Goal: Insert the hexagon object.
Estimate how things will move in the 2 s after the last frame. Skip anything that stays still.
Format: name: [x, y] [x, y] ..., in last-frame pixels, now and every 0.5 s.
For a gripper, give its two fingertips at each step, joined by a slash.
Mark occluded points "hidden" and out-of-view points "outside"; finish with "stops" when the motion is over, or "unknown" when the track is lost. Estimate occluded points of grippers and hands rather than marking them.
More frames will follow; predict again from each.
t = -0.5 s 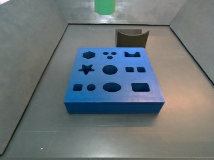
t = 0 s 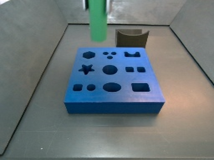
green hexagonal peg: [98, 19] [91, 32] [89, 38] [87, 39] [90, 45]
robot gripper: [86, 9]/[108, 13] [81, 26]/[98, 30] [81, 33]/[94, 37] [78, 34]/[92, 39] [82, 41]/[95, 46]

